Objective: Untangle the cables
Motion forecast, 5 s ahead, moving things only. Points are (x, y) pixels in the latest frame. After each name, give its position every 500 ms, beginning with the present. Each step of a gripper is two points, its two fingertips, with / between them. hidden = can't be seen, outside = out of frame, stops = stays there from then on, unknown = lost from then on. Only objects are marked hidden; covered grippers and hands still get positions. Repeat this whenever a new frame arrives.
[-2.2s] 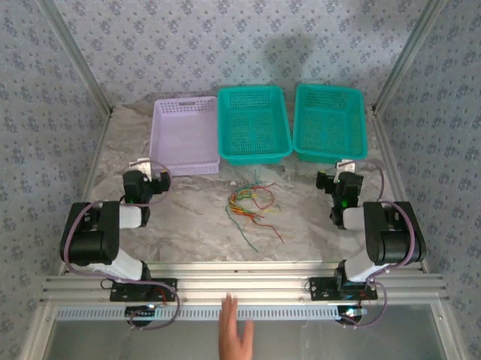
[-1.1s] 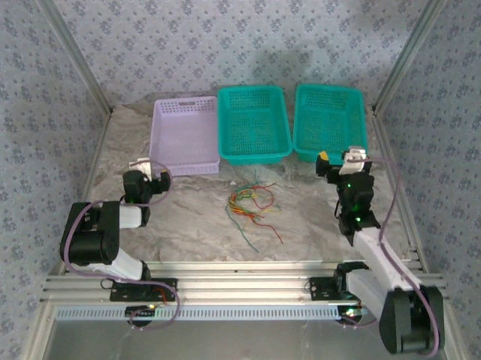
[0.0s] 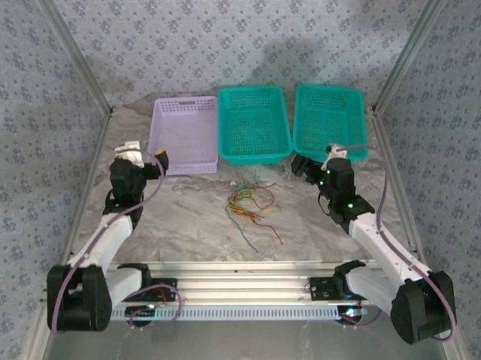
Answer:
robot's left gripper: (132, 154)/(160, 151) (119, 170)/(142, 153) (144, 184)/(169, 171) (164, 191)/(190, 182) (180, 198)/(205, 192) (195, 202)/(220, 199) (210, 206)/(235, 205) (214, 206)/(238, 206) (217, 208)/(241, 208) (222, 205)/(245, 206) (224, 206)/(241, 206)
robot's right gripper: (298, 157)/(322, 164) (290, 161)/(315, 167) (270, 181)/(295, 181) (257, 186)/(282, 184) (255, 187)/(279, 186) (255, 190)/(276, 191) (265, 188)/(281, 191) (263, 186)/(274, 187) (263, 182)/(267, 183) (263, 182)/(263, 183) (258, 178)/(259, 178)

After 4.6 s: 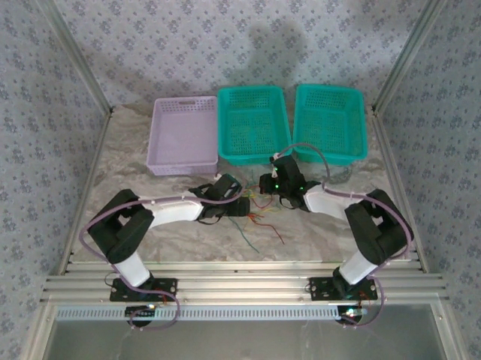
red cable: (256, 211) (248, 214) (241, 217) (237, 216) (241, 209) (252, 199) (267, 190) (299, 178) (335, 164) (361, 148) (346, 130)
red cable: (255, 202) (253, 205) (251, 209) (252, 210) (256, 206) (254, 207) (251, 208) (246, 211) (241, 215) stops
yellow cable: (249, 207) (247, 211) (246, 216) (245, 217) (245, 213) (242, 215) (239, 216) (235, 219) (231, 222) stops
yellow cable: (244, 203) (243, 205) (243, 207) (243, 206) (245, 201) (243, 202) (241, 204) (237, 207) (232, 211) stops
green cable: (241, 215) (239, 217) (236, 219) (234, 219) (234, 214) (230, 214) (227, 215) (223, 218) (218, 221) stops
robot's left gripper: (222, 206)/(245, 206) (225, 206)/(240, 206) (231, 206)/(236, 206) (233, 201)/(233, 201) (234, 197)/(234, 197) (232, 195)/(233, 195) (227, 199)/(228, 199) (226, 201)/(226, 201) (217, 206)/(217, 206) stops
robot's right gripper: (262, 181)/(262, 181) (258, 178)/(259, 178) (260, 181)/(261, 181) (271, 179)/(272, 179) (288, 175)/(288, 175) (305, 174)/(306, 174) (323, 167)/(323, 168) (354, 150)/(355, 150) (386, 132)/(387, 132) (384, 111)/(385, 112) (367, 66)/(368, 66)

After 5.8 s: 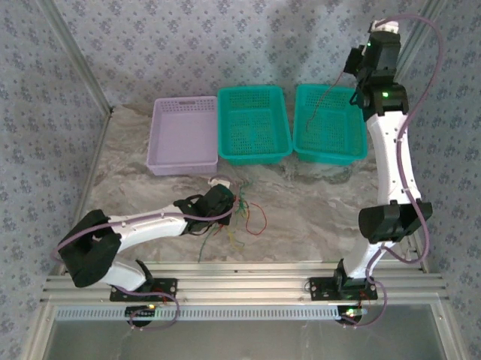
red cable: (322, 100) (317, 120) (309, 135) (310, 134) (321, 137) stops
red cable: (246, 218) (247, 219) (248, 220) (250, 217) (256, 207) (258, 193) (254, 184) (253, 185) (260, 181) (272, 172) (280, 162)
yellow cable: (234, 223) (236, 225) (236, 226) (239, 223) (244, 211) (247, 199) (244, 192) (242, 196) (240, 202) (242, 204) (245, 202)
yellow cable: (237, 211) (238, 213) (238, 214) (241, 211) (246, 200) (248, 186) (243, 177) (240, 182) (240, 188) (244, 190) (248, 188)
green cable: (222, 223) (223, 224) (223, 226) (226, 222) (233, 211) (236, 199) (234, 194) (231, 197) (230, 201) (234, 201) (238, 200)
robot's left gripper: (224, 207)/(225, 207) (225, 208)/(225, 208) (226, 210)/(226, 211) (229, 207)/(229, 207) (236, 195)/(236, 195) (235, 183)/(235, 183) (231, 178)/(231, 178) (228, 180)/(228, 180) (226, 186)/(227, 186) (233, 187)/(233, 187) (236, 184)/(236, 184)
robot's right gripper: (366, 50)/(367, 50) (350, 98)/(350, 98) (335, 121)/(335, 122) (329, 127)/(336, 129) (332, 105)/(347, 111) (290, 146)/(307, 149) (263, 188)/(277, 185) (270, 180)/(270, 180) (310, 164)/(310, 164) (323, 150)/(323, 150) (331, 130)/(332, 130)

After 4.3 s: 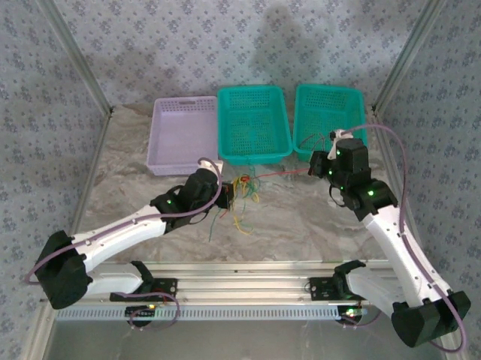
red cable: (269, 175) (277, 166) (281, 162) (274, 168) (258, 187) (265, 191) (271, 194) (272, 193) (264, 185) (260, 176) (262, 165)
yellow cable: (240, 204) (244, 203) (246, 203) (240, 208) (228, 217) (232, 216) (236, 214) (237, 212) (233, 211) (232, 208) (237, 203)
yellow cable: (242, 191) (246, 189) (249, 189) (244, 194) (230, 205) (235, 204) (240, 203) (241, 200) (236, 197) (234, 193) (235, 187)
green cable: (232, 202) (236, 200) (239, 200) (233, 206) (216, 218) (220, 215) (224, 211) (225, 209) (222, 208) (221, 206) (224, 202)
robot's left gripper: (230, 187)/(230, 187) (236, 184)/(236, 184) (236, 185)/(236, 185) (233, 190)/(233, 190) (215, 206)/(215, 206) (223, 195)/(223, 195) (232, 195)/(232, 195) (232, 193)/(232, 193) (229, 197)/(229, 197) (219, 188)/(219, 188) (223, 186)/(223, 186)
robot's right gripper: (317, 155)/(317, 155) (329, 137)/(329, 137) (332, 131)/(333, 132) (320, 129)/(321, 129) (282, 144)/(293, 144) (250, 166)/(258, 166) (245, 178)/(254, 177) (252, 175)/(252, 175) (263, 162)/(270, 161) (247, 181)/(256, 179) (244, 192)/(252, 189)

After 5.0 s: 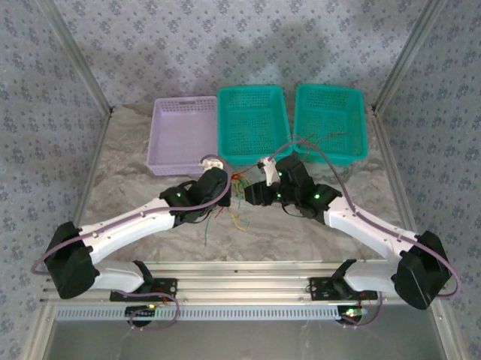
red cable: (262, 165) (265, 166) (268, 166) (267, 165) (263, 162) (258, 159) (255, 155) (253, 150) (245, 156) (235, 165) (230, 175)
yellow cable: (237, 203) (242, 200) (248, 196) (248, 194) (244, 194) (240, 194) (237, 192) (234, 190) (251, 186) (272, 182) (288, 173)
yellow cable: (235, 187) (241, 185) (247, 183) (247, 180) (243, 178) (239, 176) (236, 173) (233, 170) (226, 177) (219, 187) (214, 196)
green cable: (224, 202) (228, 201) (233, 200) (233, 199) (232, 198) (230, 198) (228, 195) (226, 191) (219, 198) (211, 207) (205, 215)
robot's left gripper: (223, 186)/(223, 186) (222, 185)/(222, 185) (232, 180)/(232, 180) (209, 185)/(209, 185) (202, 194)/(202, 194) (219, 189)/(219, 189) (219, 179)/(219, 179) (218, 177)/(218, 177) (220, 176)/(220, 176) (212, 179)/(213, 179) (201, 200)/(202, 199)
robot's right gripper: (244, 192)/(252, 189) (251, 190)/(251, 190) (279, 175)/(279, 175) (319, 160)/(319, 160) (303, 161)/(303, 161) (247, 187)/(259, 183) (240, 209)/(251, 202) (240, 211)/(240, 211) (282, 189)/(282, 189) (306, 184)/(307, 184) (315, 186)/(315, 186)

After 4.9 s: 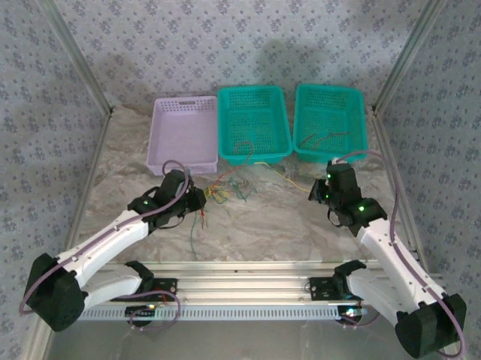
red cable: (228, 173) (239, 183) (249, 191) (253, 199) (259, 203) (261, 203) (260, 202) (260, 202) (263, 200) (266, 196) (301, 190)
yellow cable: (289, 179) (288, 147) (283, 120) (261, 131) (251, 137) stops
yellow cable: (213, 195) (220, 202) (228, 209) (233, 207) (239, 206) (242, 201) (243, 199) (243, 199) (246, 197) (248, 195) (296, 169)
green cable: (204, 214) (208, 219) (211, 223) (215, 220) (220, 216) (223, 212) (223, 210) (223, 210) (229, 209) (233, 208) (281, 181)
robot's left gripper: (198, 198)/(202, 197) (208, 205)/(208, 205) (212, 210)/(212, 210) (217, 208)/(217, 208) (224, 207)/(224, 207) (230, 199)/(230, 199) (230, 199)/(230, 199) (229, 200)/(229, 200) (228, 200)/(228, 200) (229, 198)/(229, 198) (228, 203)/(228, 203)
robot's right gripper: (317, 186)/(318, 186) (306, 165)/(306, 165) (307, 128)/(307, 128) (273, 123)/(273, 123) (264, 128)/(277, 128) (257, 188)/(268, 185) (255, 201)/(266, 196) (260, 197)/(272, 192) (267, 190)/(267, 190) (275, 185)/(275, 185) (307, 166)/(308, 166)

